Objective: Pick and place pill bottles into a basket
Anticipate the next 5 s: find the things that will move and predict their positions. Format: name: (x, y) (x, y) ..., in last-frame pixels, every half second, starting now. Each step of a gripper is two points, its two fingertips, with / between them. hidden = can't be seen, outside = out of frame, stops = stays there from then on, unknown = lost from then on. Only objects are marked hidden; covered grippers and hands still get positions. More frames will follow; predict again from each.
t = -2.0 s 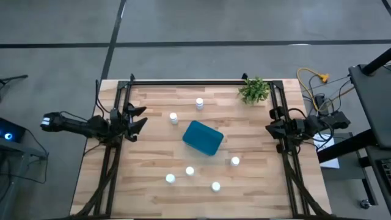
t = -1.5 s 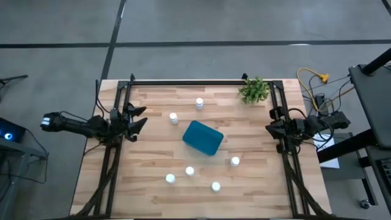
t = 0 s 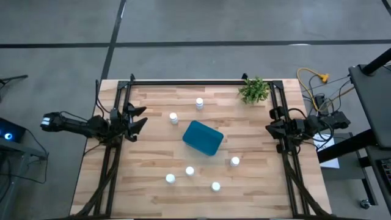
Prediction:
robot's left gripper: (149, 110)/(150, 120) (149, 110)/(150, 120) (149, 110)/(150, 120) (148, 110)/(149, 119) (142, 106)/(138, 113) (132, 101)/(125, 106) (133, 100)/(127, 105) (135, 103)/(135, 103) stops
robot's right gripper: (266, 127)/(266, 127) (266, 127)/(266, 127) (266, 127)/(266, 127) (270, 125)/(270, 125) (290, 109)/(290, 109) (289, 108)/(289, 108) (288, 105)/(288, 105) (282, 104)/(282, 104) (257, 120)/(257, 120) (252, 133)/(252, 132) (248, 142)/(244, 134)

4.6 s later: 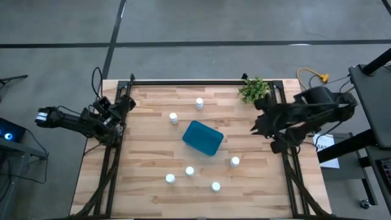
robot's right gripper: (252, 135)/(251, 133) (247, 145)/(243, 136) (245, 154)/(237, 139) (238, 161)/(232, 147) (238, 167)/(231, 153) (236, 168)/(230, 155) (236, 169)/(230, 156) (236, 169)/(230, 157) (235, 169)/(230, 157) (235, 168)/(230, 156) (234, 166)/(232, 160)

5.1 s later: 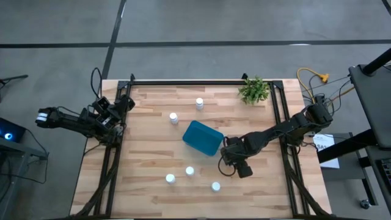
robot's left gripper: (133, 101)/(133, 102) (133, 102)/(131, 104) (134, 101)/(131, 105) (134, 101)/(131, 104) (134, 101)/(131, 104) (133, 100)/(130, 104) (132, 100)/(130, 104) (132, 100)/(130, 104) (132, 100)/(130, 104) (128, 99)/(125, 102) (119, 96)/(116, 99)
robot's right gripper: (234, 166)/(232, 160) (232, 160)/(231, 154) (219, 139)/(218, 133) (214, 137)/(213, 131) (210, 139)/(210, 133) (211, 140)/(210, 135) (214, 142)/(213, 136) (214, 142)/(213, 136) (211, 139)/(210, 132) (194, 137)/(193, 133) (170, 150)/(170, 150)

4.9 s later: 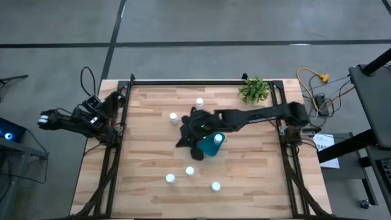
robot's left gripper: (121, 96)/(117, 99) (116, 95)/(112, 98) (117, 95)/(113, 98) (117, 95)/(113, 98) (120, 96)/(116, 99) (123, 97)/(120, 101) (134, 104)/(131, 107) (135, 105)/(132, 109) (144, 110)/(141, 113) (154, 114)/(151, 117) (151, 114)/(147, 117)
robot's right gripper: (175, 146)/(175, 146) (156, 159)/(156, 159) (164, 164)/(164, 164) (164, 169)/(164, 169) (154, 168)/(154, 168) (161, 164)/(161, 164) (170, 155)/(170, 155) (191, 149)/(191, 149) (208, 156)/(208, 156) (214, 167)/(213, 165) (218, 180)/(213, 171)

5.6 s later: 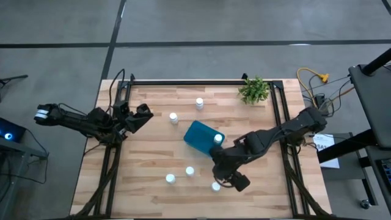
robot's right gripper: (223, 183)/(215, 172) (219, 189)/(212, 179) (219, 194)/(212, 184) (217, 192)/(211, 182) (218, 190)/(212, 181) (217, 191)/(211, 182) (215, 193)/(210, 184) (215, 194)/(209, 185) (216, 192)/(211, 184) (215, 191)/(212, 185) (215, 186)/(212, 180)

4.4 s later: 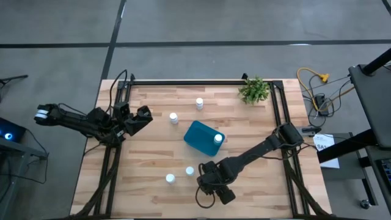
robot's right gripper: (216, 191)/(212, 185) (216, 189)/(212, 182) (210, 171)/(209, 165) (213, 152)/(211, 145) (213, 146)/(211, 140) (214, 146)/(211, 140) (213, 148)/(210, 142) (211, 149)/(209, 143) (210, 148)/(207, 143) (210, 150)/(208, 144) (211, 151)/(208, 145)

